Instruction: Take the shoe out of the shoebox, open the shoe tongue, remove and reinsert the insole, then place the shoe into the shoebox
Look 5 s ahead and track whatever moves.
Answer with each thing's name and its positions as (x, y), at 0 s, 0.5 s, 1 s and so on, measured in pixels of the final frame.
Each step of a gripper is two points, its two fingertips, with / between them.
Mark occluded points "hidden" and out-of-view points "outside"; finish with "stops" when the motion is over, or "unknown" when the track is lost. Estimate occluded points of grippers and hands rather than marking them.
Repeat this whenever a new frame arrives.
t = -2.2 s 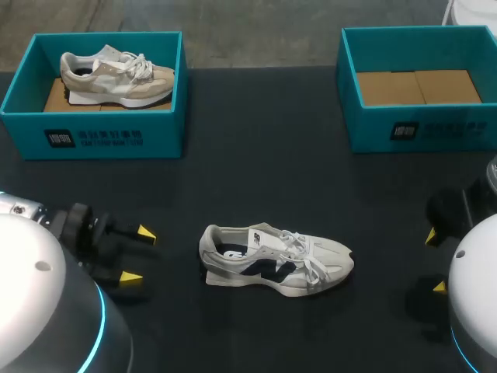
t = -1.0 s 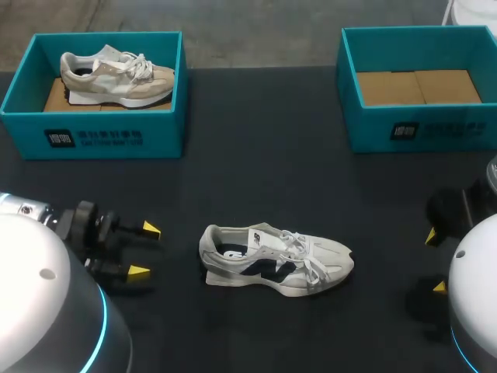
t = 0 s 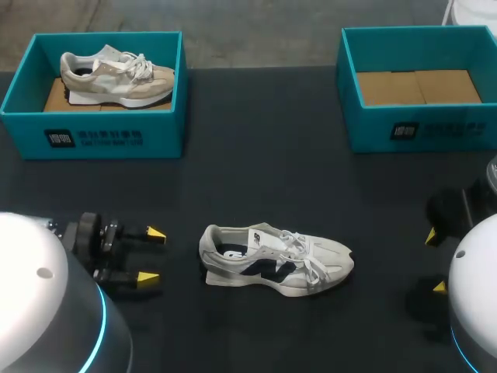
robot's left gripper: (164, 242)/(158, 276) (183, 238)/(179, 273) (197, 237)/(194, 272) (206, 237)/(203, 272) (215, 238)/(212, 273) (223, 239)/(219, 273) (229, 240)/(225, 275) (236, 242)/(231, 276) stops
robot's right gripper: (439, 289)/(432, 247) (439, 289)/(432, 247) (439, 289)/(432, 247) (439, 289)/(432, 247) (439, 289)/(432, 247) (439, 289)/(432, 247) (439, 289)/(432, 247) (439, 289)/(432, 247) (439, 289)/(432, 247) (439, 289)/(432, 247) (429, 281)/(428, 241)

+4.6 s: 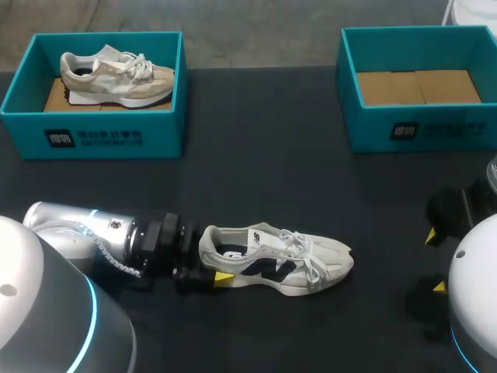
robot's right gripper: (439, 289)/(432, 247) (418, 274)/(422, 235) (371, 257)/(399, 229) (353, 251)/(396, 235) (313, 247)/(363, 243) (294, 249)/(343, 242) (265, 237)/(311, 229) (250, 243)/(295, 235) (245, 244)/(288, 236) (248, 249)/(290, 238) (258, 253)/(299, 241)

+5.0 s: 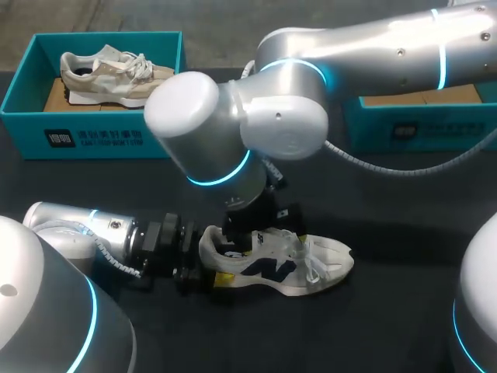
robot's right gripper: (258, 253)/(299, 241) (266, 246)/(309, 236) (268, 245)/(295, 241) (269, 243)/(281, 241) (280, 240)/(281, 240) (307, 244)/(308, 244) (337, 248)/(338, 248) (344, 250)/(352, 251) (322, 247)/(359, 252) (296, 225)/(339, 215) (289, 225)/(298, 215)

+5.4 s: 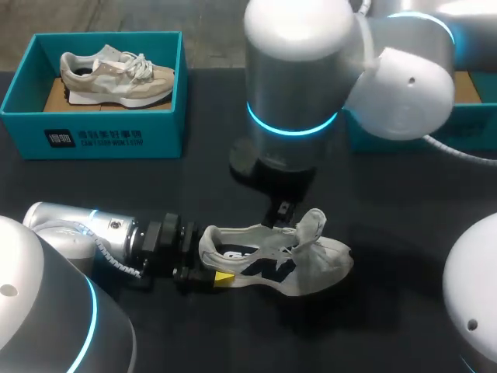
robot's right gripper: (286, 221)/(286, 221) (267, 220)/(267, 220) (255, 222)/(255, 222) (246, 236)/(246, 236) (239, 247)/(239, 247) (250, 256)/(250, 256) (267, 257)/(267, 257) (274, 259)/(275, 255) (274, 263)/(275, 253) (272, 266)/(274, 258) (269, 267)/(269, 265)

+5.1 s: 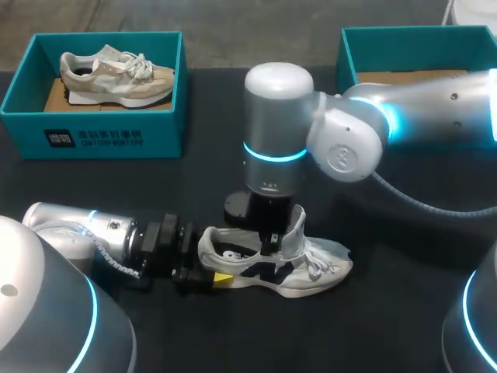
robot's right gripper: (268, 267)/(268, 266) (266, 266)/(266, 265) (272, 262)/(272, 261) (276, 259)/(276, 257) (273, 258)/(270, 242) (275, 258)/(272, 242) (270, 241)/(265, 224) (275, 238)/(269, 220) (272, 228)/(268, 218) (263, 228)/(258, 215) (248, 228)/(246, 221)

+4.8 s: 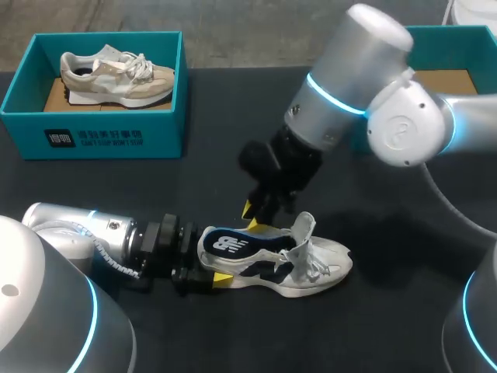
robot's right gripper: (252, 230)/(248, 220) (246, 228)/(246, 227) (249, 221)/(249, 221) (262, 210)/(262, 209) (259, 221)/(255, 211) (247, 232)/(244, 220) (246, 241)/(243, 228) (241, 246)/(239, 233) (236, 247)/(235, 235) (241, 251)/(240, 240) (245, 253)/(245, 245)

